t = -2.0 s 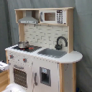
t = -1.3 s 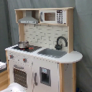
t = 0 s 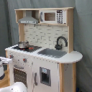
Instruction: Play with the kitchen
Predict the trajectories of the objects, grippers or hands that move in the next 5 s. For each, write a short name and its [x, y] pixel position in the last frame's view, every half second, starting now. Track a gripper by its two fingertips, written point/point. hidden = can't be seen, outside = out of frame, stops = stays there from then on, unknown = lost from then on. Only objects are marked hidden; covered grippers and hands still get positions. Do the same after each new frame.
gripper: [6, 57]/[12, 59] [7, 56]/[13, 57] [8, 57]/[14, 58] [8, 58]/[13, 60] [7, 60]/[12, 63] [5, 62]/[10, 67] [4, 64]/[9, 69] [4, 64]/[9, 70] [5, 65]/[10, 71] [6, 65]/[10, 72] [8, 66]/[11, 73]

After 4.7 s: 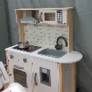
gripper: [7, 65]/[11, 73] [9, 66]/[12, 74] [10, 66]/[12, 74] [12, 66]/[14, 74] [15, 66]/[16, 73] [20, 66]/[19, 73] [21, 65]/[20, 72] [21, 65]/[20, 72] [20, 65]/[20, 72] [18, 65]/[19, 72] [13, 65]/[14, 73]

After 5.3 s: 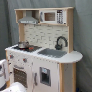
gripper: [10, 63]/[11, 71] [7, 61]/[9, 68] [6, 57]/[8, 65] [5, 52]/[8, 60] [7, 48]/[10, 57] [5, 44]/[9, 52] [5, 40]/[9, 48] [7, 38]/[11, 46] [9, 37]/[13, 45] [11, 37]/[15, 43] [13, 36]/[18, 42]

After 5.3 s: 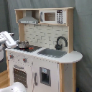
gripper: [14, 35]/[19, 40] [15, 32]/[20, 36] [17, 30]/[21, 34] [19, 29]/[24, 31] [22, 28]/[27, 30] [25, 27]/[30, 28] [28, 27]/[33, 27] [31, 26]/[37, 26] [32, 24]/[38, 24] [35, 22]/[41, 22] [37, 22]/[44, 22]

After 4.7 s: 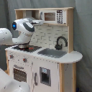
gripper: [36, 22]/[42, 22] [38, 22]/[44, 22] [35, 21]/[41, 21] [33, 21]/[39, 22] [32, 24]/[38, 25] [31, 26]/[37, 28] [30, 28]/[35, 31] [28, 29]/[33, 33] [27, 31]/[31, 35] [25, 32]/[30, 37] [25, 33]/[29, 38]

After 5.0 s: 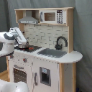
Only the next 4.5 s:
gripper: [25, 33]/[29, 38] [24, 33]/[27, 39] [23, 33]/[25, 40] [21, 34]/[23, 41] [20, 35]/[20, 42] [20, 36]/[19, 44] [21, 38]/[19, 45] [23, 39]/[20, 46] [23, 39]/[19, 46] [22, 40]/[18, 45]

